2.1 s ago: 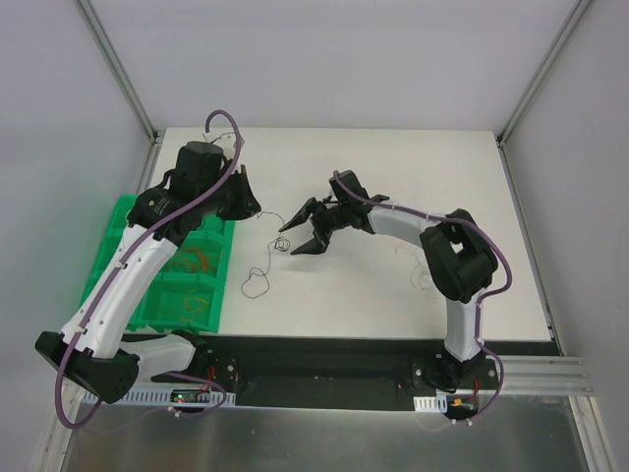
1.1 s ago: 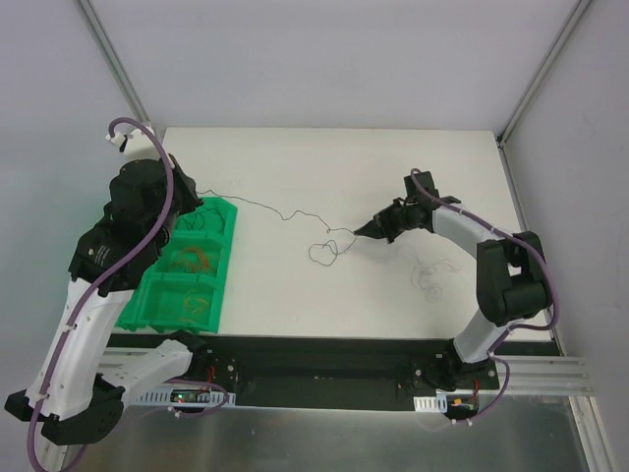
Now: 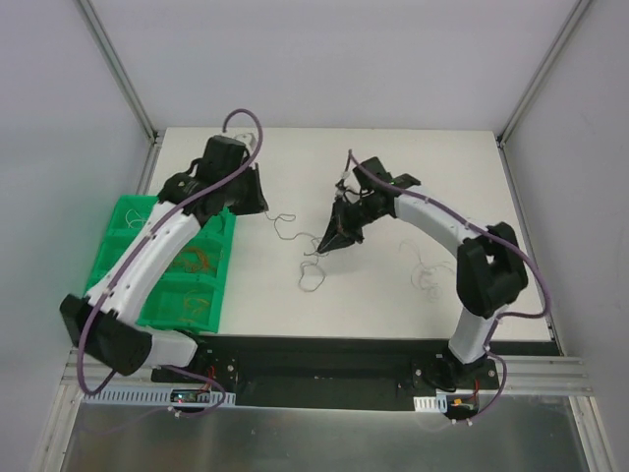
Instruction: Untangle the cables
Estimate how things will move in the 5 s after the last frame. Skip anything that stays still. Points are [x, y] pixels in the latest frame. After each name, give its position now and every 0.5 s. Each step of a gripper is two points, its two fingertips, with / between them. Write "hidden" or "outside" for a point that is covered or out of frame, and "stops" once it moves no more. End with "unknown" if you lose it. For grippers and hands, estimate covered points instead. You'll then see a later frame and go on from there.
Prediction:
black cable: [302, 249] [320, 279] [308, 294] [303, 299] [303, 299] hidden hidden [85, 228] hidden hidden hidden
robot's left gripper: [266, 207]/[267, 207] [297, 252]/[299, 252] [275, 261]/[293, 262] [282, 279]/[315, 288] [286, 303]/[312, 318] [287, 303]/[288, 304] [224, 219]/[226, 219] [113, 237]/[114, 236] [100, 249]/[101, 249] [126, 249]/[127, 248] [151, 250]/[151, 249]
robot's right gripper: [320, 249]/[321, 250] [370, 239]/[385, 248] [372, 252]/[387, 260] stops

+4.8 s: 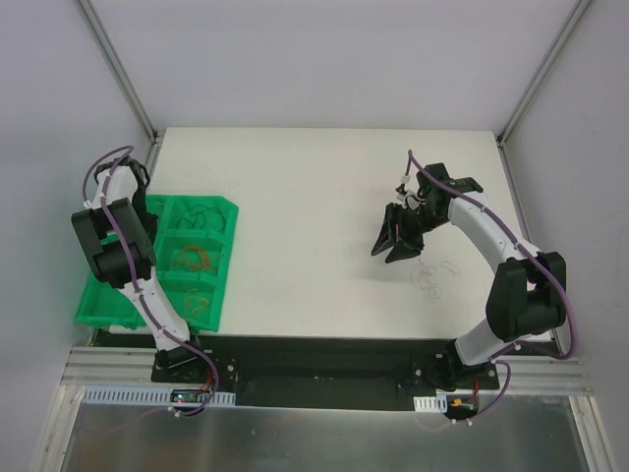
white cable: [429, 273] [429, 273] [429, 273] [429, 273] [425, 273] [421, 272] [408, 273] [368, 281] [329, 289] [317, 279] [329, 255]
robot's left gripper: [147, 251]/[148, 250] [137, 251]/[149, 234] [162, 235]/[186, 209] [290, 234]/[322, 236] [289, 237]/[318, 244] [289, 237]/[318, 244] [294, 243]/[322, 248] [295, 244]/[319, 248] [291, 258]/[312, 261] [282, 269]/[304, 269] [292, 267]/[312, 265]
robot's right gripper: [373, 254]/[386, 260] [373, 255]/[385, 261] [373, 254]/[386, 260] [425, 250]/[445, 262] [393, 278]/[402, 282] [358, 263]/[376, 268] [413, 284]/[423, 289] [338, 291]/[341, 291] [339, 290]/[353, 293] [325, 283]/[336, 287] [332, 264]/[332, 264]

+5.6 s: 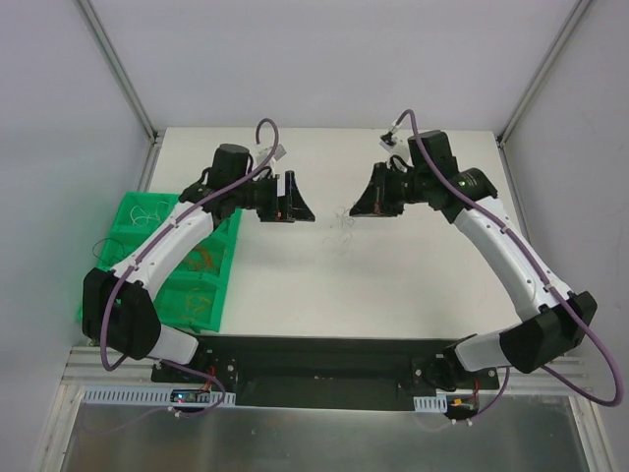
white cable: [342, 227] [333, 220] [336, 207] [361, 229] [339, 243] [330, 248] [327, 247] [324, 247] [321, 246] [322, 253] [320, 258]
robot's left gripper: [297, 218]/[315, 216] [321, 221]/[338, 225] [326, 229]/[327, 229] [311, 240]/[312, 240] [295, 249]/[296, 249] [303, 253]/[304, 253] [304, 253]/[305, 253] [304, 254]/[305, 254] [299, 261]/[301, 261] [297, 240]/[309, 244] [304, 248]/[319, 251]
robot's right gripper: [352, 213]/[352, 213] [349, 203]/[349, 203] [356, 191]/[356, 191] [436, 211]/[437, 211] [439, 235]/[456, 240] [345, 248]/[361, 253] [332, 253]/[339, 255] [329, 255]/[329, 255] [337, 245]/[337, 245] [326, 249]/[326, 249] [320, 248]/[320, 248]

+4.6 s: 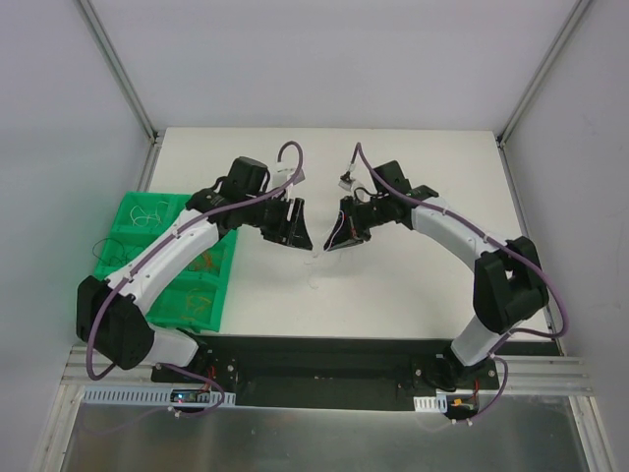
white cable: [322, 255] [319, 259] [327, 255] [327, 252] [327, 252] [332, 253] [348, 250] [357, 251] [382, 251] [388, 244] [386, 245]
robot's left gripper: [300, 242]/[313, 246] [306, 249]/[318, 251] [317, 243]/[318, 244] [316, 241]/[317, 241] [316, 241]/[317, 241] [306, 240]/[307, 240] [294, 239]/[294, 239] [287, 239]/[288, 239] [294, 245]/[309, 243] [344, 236]/[363, 237] [309, 257]/[333, 259]
robot's right gripper: [325, 248]/[325, 248] [318, 247]/[318, 247] [322, 238]/[330, 242] [332, 241]/[340, 245] [315, 238]/[321, 241] [352, 238]/[352, 238] [410, 235]/[410, 235] [433, 235]/[433, 235] [384, 249]/[403, 255] [421, 229]/[439, 239] [403, 243]/[407, 245]

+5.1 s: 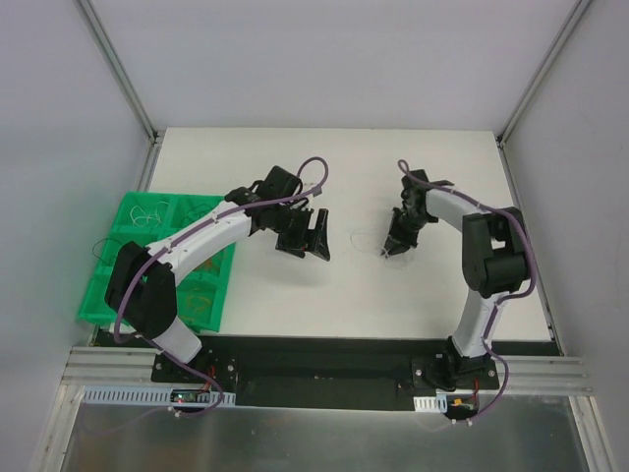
white cable: [385, 246] [358, 277] [354, 284] [341, 278] [277, 255] [157, 247] [106, 284] [105, 301] [106, 299] [100, 303] [105, 299]
robot's left gripper: [305, 255]/[329, 257] [299, 262]/[328, 263] [320, 284]/[349, 279] [345, 292]/[347, 291] [267, 243]/[268, 242] [136, 245]/[138, 244] [109, 303]/[110, 302] [112, 301]/[113, 300] [80, 305]/[81, 304] [120, 304]/[120, 303] [127, 300]/[134, 279]
robot's right gripper: [383, 254]/[386, 255] [374, 249]/[384, 254] [401, 259]/[415, 266] [406, 264]/[415, 269] [406, 261]/[414, 265] [400, 248]/[407, 252] [393, 255]/[401, 257] [390, 253]/[397, 256] stops

